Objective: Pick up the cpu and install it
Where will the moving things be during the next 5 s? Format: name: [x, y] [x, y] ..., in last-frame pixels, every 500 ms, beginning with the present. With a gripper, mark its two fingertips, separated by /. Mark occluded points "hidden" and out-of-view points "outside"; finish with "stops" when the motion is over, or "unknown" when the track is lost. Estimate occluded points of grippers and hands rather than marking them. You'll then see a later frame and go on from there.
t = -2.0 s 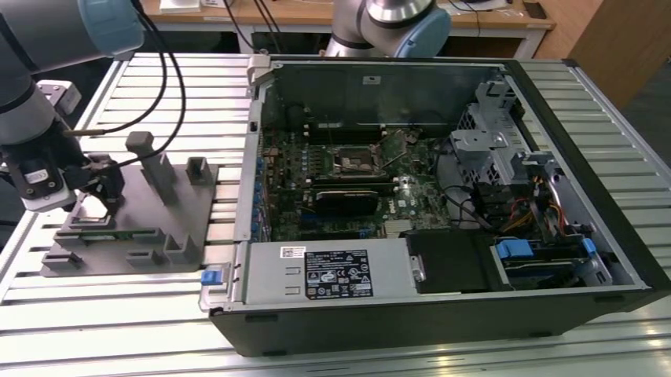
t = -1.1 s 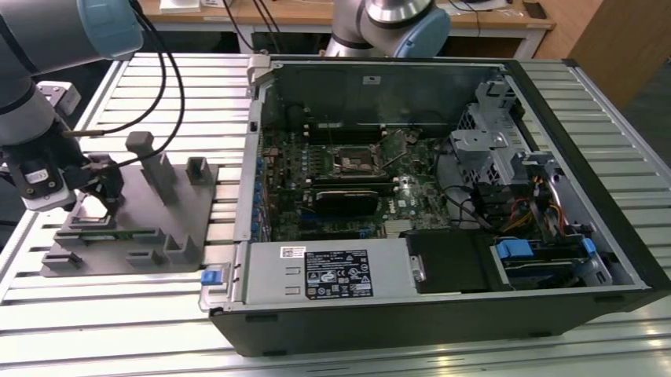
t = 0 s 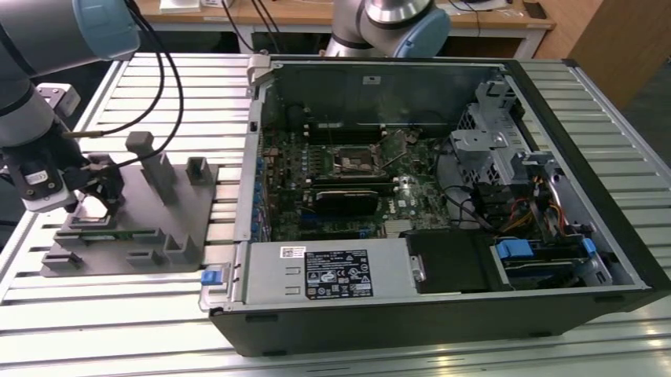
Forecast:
silver square CPU: [93, 208] [93, 208] [93, 208] [91, 207] [89, 204] [87, 202] [85, 201] [83, 198] [81, 196] stops
gripper: [124, 215]/[89, 215] [122, 216]/[91, 216] [121, 216]/[93, 216] [119, 214]/[91, 214] [118, 212]/[90, 212] [118, 212]/[89, 212] [116, 210]/[87, 210] [114, 208]/[85, 208] [112, 206]/[83, 206] stops

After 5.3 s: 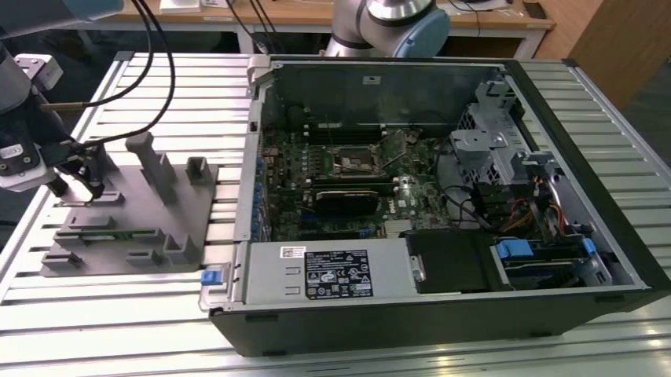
silver square CPU: [77, 192] [75, 190] [74, 189] [72, 187] [71, 186] [70, 185] [68, 184] [67, 182] stops
gripper: [109, 202]/[79, 202] [108, 200]/[78, 200] [107, 199]/[77, 199] [106, 198]/[76, 198] [105, 197]/[74, 197] [104, 196]/[73, 196] [103, 195]/[72, 194] [102, 194]/[71, 193] stops

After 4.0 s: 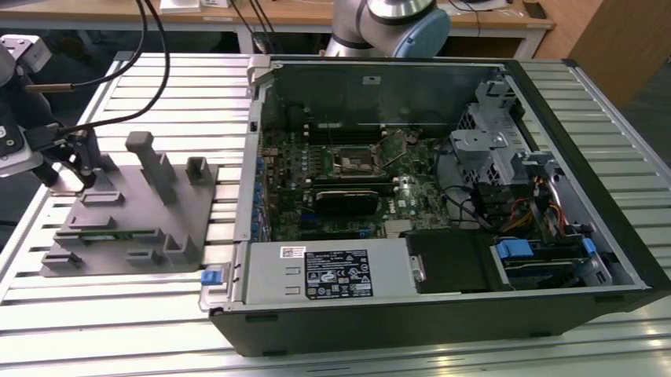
silver square CPU: [66, 181] [65, 180] [64, 179] [63, 178] [62, 176] [61, 175] [60, 174] [59, 173] [58, 172] [56, 170] [54, 168]
gripper: [101, 192]/[70, 192] [100, 191]/[69, 191] [99, 190]/[68, 190] [98, 189]/[67, 189] [97, 188]/[66, 188] [96, 187]/[65, 187] [95, 186]/[64, 186] [95, 185]/[63, 185] [94, 184]/[62, 184] stops

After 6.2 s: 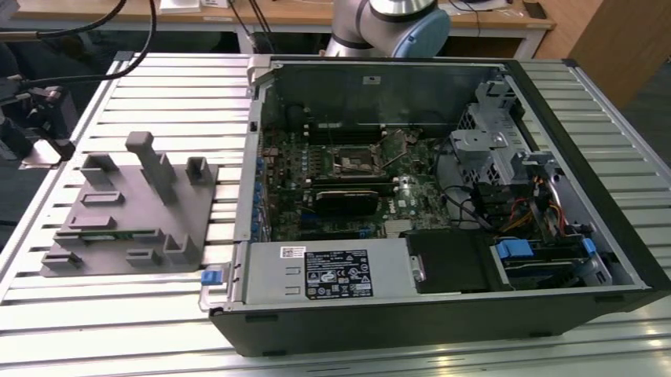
silver square CPU: [42, 155] [37, 149] [30, 143] [25, 138] [20, 132] [16, 126] [11, 120] [6, 114] hidden hidden hidden
gripper: [80, 167]/[46, 167] [76, 162]/[41, 162] [73, 158]/[37, 157] [69, 153]/[33, 153] [65, 149]/[29, 148] [61, 144]/[24, 143] [57, 138]/[19, 138] [52, 133]/[14, 133] [48, 128]/[9, 127] [44, 123]/[5, 122] [40, 118]/[0, 117]

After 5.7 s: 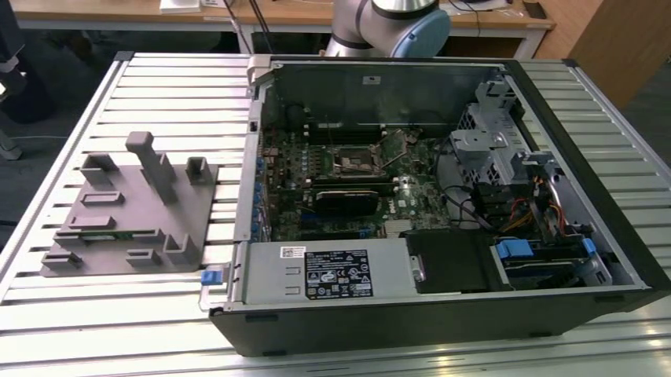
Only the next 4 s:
gripper: [33, 109]/outside [28, 104]/outside [23, 98]/outside [25, 97]/outside [35, 97]/outside [41, 97]/outside stops

